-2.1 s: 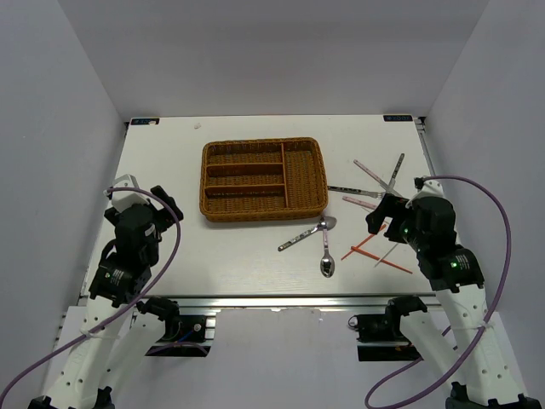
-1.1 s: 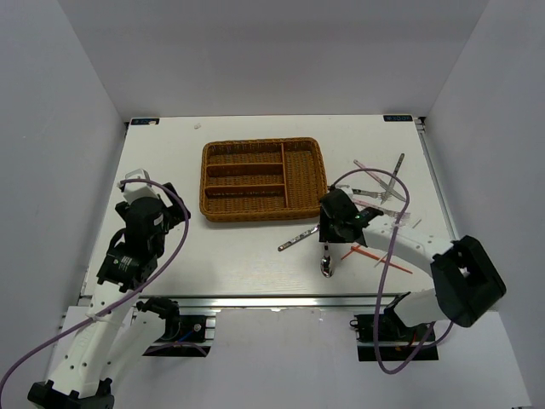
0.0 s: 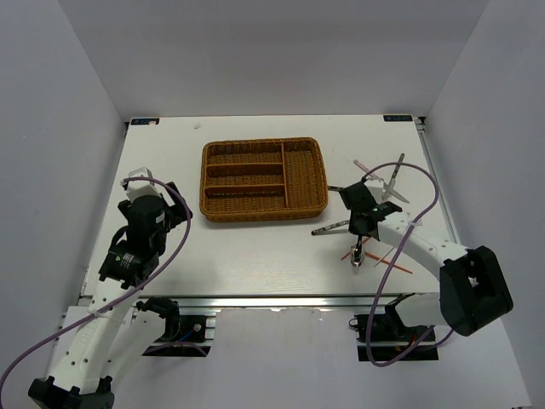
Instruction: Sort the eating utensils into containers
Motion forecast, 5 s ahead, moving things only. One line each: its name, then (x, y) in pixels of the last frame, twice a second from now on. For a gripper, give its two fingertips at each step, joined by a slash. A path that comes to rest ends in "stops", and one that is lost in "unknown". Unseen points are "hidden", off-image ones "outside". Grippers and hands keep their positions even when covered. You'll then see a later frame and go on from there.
pink-handled spoon: (359, 239) (374, 212) (364, 194) (325, 187) (304, 173) (295, 179) stops
dark-handled spoon: (342, 224) (332, 217) (325, 213) (325, 213) (325, 213) (325, 213) (325, 213) (325, 213) (335, 205) (309, 171) (297, 173)
robot's left gripper: (152, 210)/(182, 199) (153, 210)/(183, 200) (157, 209)/(186, 200) (161, 207)/(190, 198) stops
robot's right gripper: (361, 228)/(363, 228) (377, 207)/(378, 207) (368, 187)/(369, 186) (313, 173)/(314, 173) (298, 168)/(304, 168) (314, 185)/(333, 188) (321, 220)/(331, 221) (319, 223)/(324, 224) (334, 218)/(334, 218) (310, 175)/(311, 174) (298, 178)/(321, 176)

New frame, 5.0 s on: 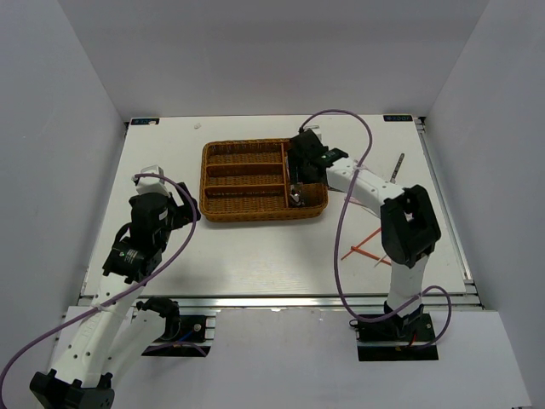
robot's left gripper: (165, 208)/(194, 200) (165, 208)/(194, 200) (165, 208)/(194, 200) (189, 191)/(217, 187) (317, 146)/(339, 161) (354, 175)/(361, 188) (354, 208)/(361, 221) (375, 222)/(382, 232) (370, 224)/(377, 234) (371, 226)/(375, 230) (366, 226)/(367, 227)
robot's right gripper: (298, 178)/(319, 176) (353, 200)/(378, 207) (364, 197)/(389, 206) (361, 180)/(384, 192) (377, 195)/(400, 209) (379, 206)/(403, 216) (380, 210)/(406, 219) (387, 211)/(413, 219) stops

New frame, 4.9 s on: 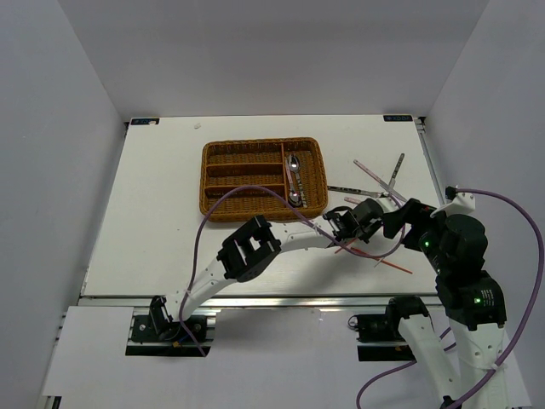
orange chopstick: (358, 237) (341, 238) (327, 231) (302, 207) (253, 190) (250, 201) stops
robot's left gripper: (369, 226)/(370, 227) (348, 223)/(348, 224) (348, 217)/(349, 218) (283, 161)/(284, 161) (230, 178)/(230, 178) (234, 196)/(235, 192) (231, 197)/(238, 172) (204, 180)/(231, 167) (310, 212)/(328, 231) (359, 235)/(360, 252) (368, 242)/(366, 252)
robot's right gripper: (384, 214)/(412, 222) (385, 214)/(412, 222) (385, 213)/(412, 221) (383, 210)/(410, 218) (377, 206)/(402, 214) (373, 206)/(398, 213) (362, 214)/(385, 218) (341, 242)/(365, 241) (384, 185)/(414, 193) (402, 211)/(434, 217) (400, 215)/(433, 219)

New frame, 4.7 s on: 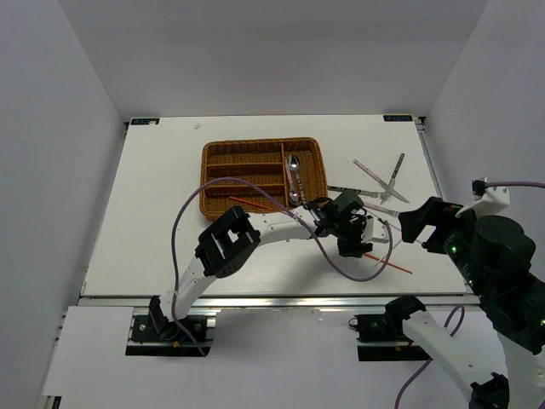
orange chopstick: (381, 261) (381, 259) (381, 257) (380, 257) (368, 253) (351, 248) hidden (310, 250) (308, 251) hidden (274, 204)
white chopstick: (398, 244) (398, 244) (398, 244) (397, 243) (395, 241) (393, 237) stops
robot's left gripper: (363, 240)/(361, 256) (367, 245)/(366, 251) (361, 249)/(361, 250) (360, 247)/(359, 250) (350, 248)/(350, 249) (320, 242)/(320, 243) (298, 249)/(298, 250) (288, 255)/(288, 256) (291, 248)/(291, 249) (280, 219)/(280, 220) (236, 183)/(236, 183)
robot's right gripper: (401, 212)/(434, 218) (402, 216)/(435, 220) (406, 217)/(439, 220) (411, 219)/(444, 222) (416, 221)/(449, 223) (417, 222)/(450, 224) (417, 223)/(449, 224) (415, 220)/(447, 220) (413, 219)/(445, 219) (409, 218)/(441, 218) (403, 218)/(434, 216)

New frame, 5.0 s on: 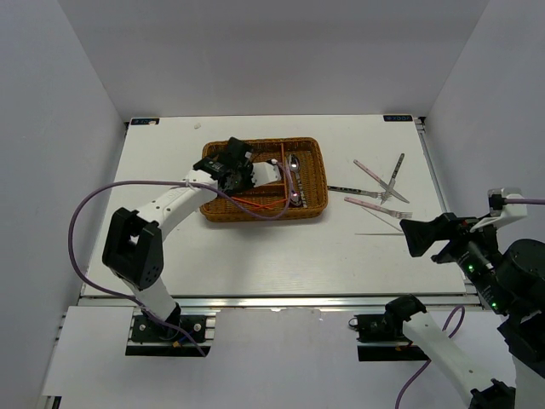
orange chopstick: (272, 203) (272, 202) (272, 202) (272, 202) (272, 202) (272, 202) (272, 202) (272, 202) (265, 201) (251, 204) (245, 208)
robot's left gripper: (235, 184)/(235, 184) (222, 143)/(243, 164) (176, 183)/(207, 179) (168, 204)/(198, 198) (259, 179)/(272, 189) (273, 200)/(279, 207) (277, 198)/(282, 204) (277, 197)/(281, 202) (275, 197)/(276, 198) (257, 201)/(257, 203) (242, 150)/(264, 170)
robot's right gripper: (403, 218)/(434, 216) (378, 214)/(408, 213) (326, 211)/(339, 212) (323, 190)/(326, 190) (355, 199)/(367, 199) (370, 208)/(386, 208) (372, 211)/(388, 210) (371, 212)/(388, 210) (371, 212)/(389, 210) (371, 212)/(389, 210) (356, 209)/(384, 209)

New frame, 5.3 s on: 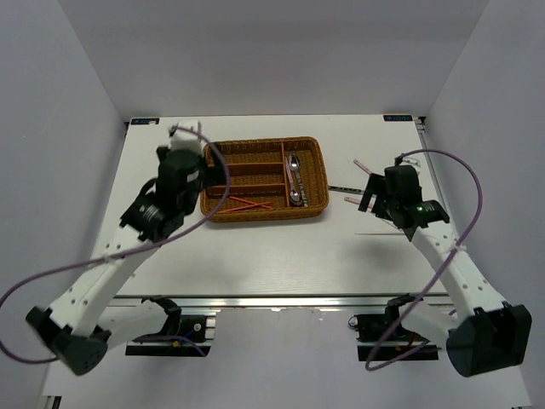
dark-handled knife: (393, 179) (393, 179) (393, 179) (393, 179) (393, 178) (411, 158) (378, 151) (296, 160) (255, 155) (244, 164) (251, 176)
pink-handled knife: (381, 181) (381, 181) (381, 181) (381, 181) (381, 181) (374, 175) (363, 181) hidden (363, 181) stops
robot's left gripper: (187, 163)/(220, 161) (162, 216)/(193, 209) (171, 216)/(202, 211) (177, 218)/(208, 215) (177, 218)/(208, 215) (177, 219)/(208, 215) (171, 219)/(202, 214) (162, 217)/(193, 209) (155, 216)/(186, 206) (159, 215)/(190, 207) (160, 215)/(190, 207)
robot's right gripper: (364, 203)/(391, 211) (382, 186)/(406, 198) (397, 163)/(409, 169) (399, 169)/(402, 171) (404, 167)/(404, 167) (435, 133)/(436, 133) (389, 132)/(390, 133) (301, 147)/(301, 148) (273, 146)/(273, 147) (259, 157)/(259, 158) (263, 164)/(266, 173)

